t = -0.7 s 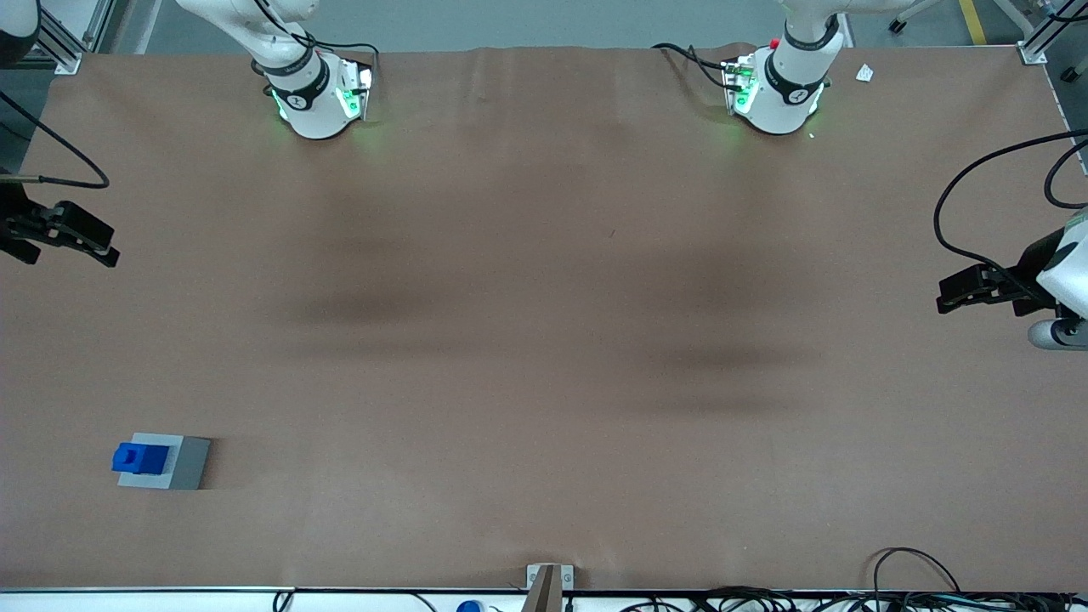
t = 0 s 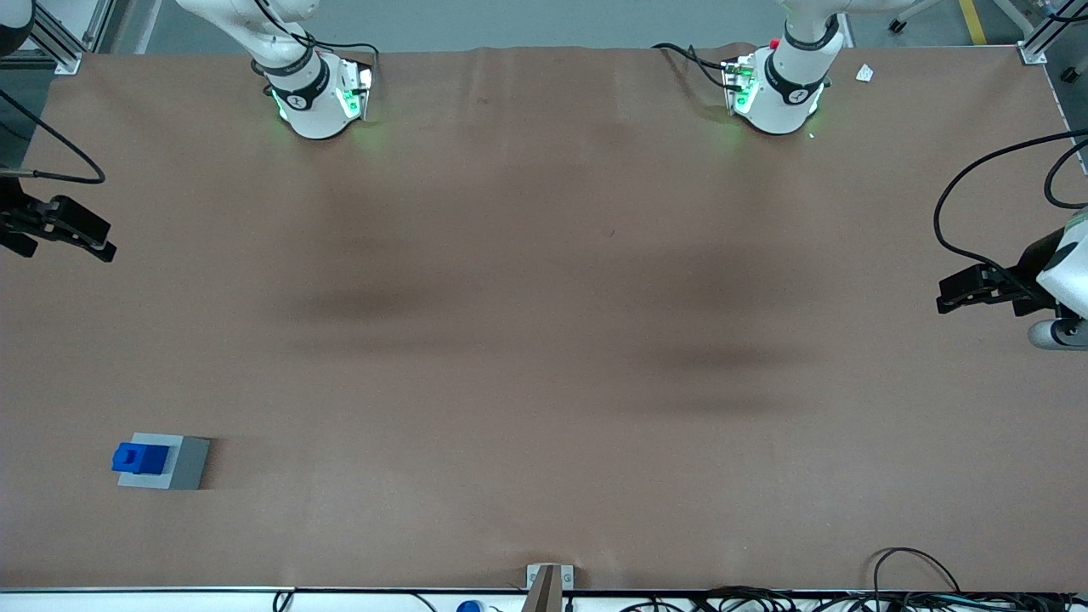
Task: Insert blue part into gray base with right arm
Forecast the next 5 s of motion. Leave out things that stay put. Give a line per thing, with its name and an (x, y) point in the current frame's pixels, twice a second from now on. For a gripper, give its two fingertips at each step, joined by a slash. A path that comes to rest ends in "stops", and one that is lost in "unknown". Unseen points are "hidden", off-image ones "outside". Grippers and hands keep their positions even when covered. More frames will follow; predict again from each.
gripper: (41, 253)/(112, 257) (28, 281)/(98, 287) (51, 353)/(114, 360) (71, 401)/(125, 409) (95, 430)/(147, 435) (88, 449)/(140, 452) (103, 456)/(153, 458) (108, 456)/(153, 458) (123, 456)/(154, 457) (125, 456)/(152, 457) (110, 450)/(138, 450)

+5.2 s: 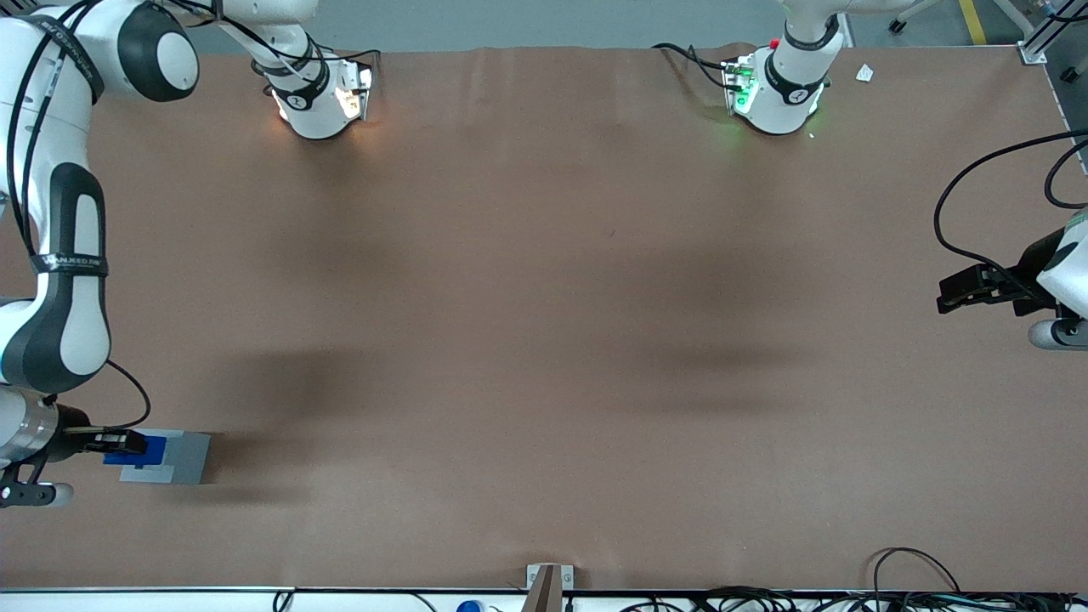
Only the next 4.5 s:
blue block: (134, 449) (185, 451) (232, 458) (256, 461) (266, 462) stops
gripper: (115, 448)/(144, 449) (165, 450)/(194, 451) (216, 455)/(244, 456) (240, 457)/(265, 461) (250, 460)/(274, 464) (254, 460)/(280, 463) (234, 465)/(280, 471) (172, 455)/(225, 460) (56, 383)/(122, 389) (46, 286)/(115, 291)

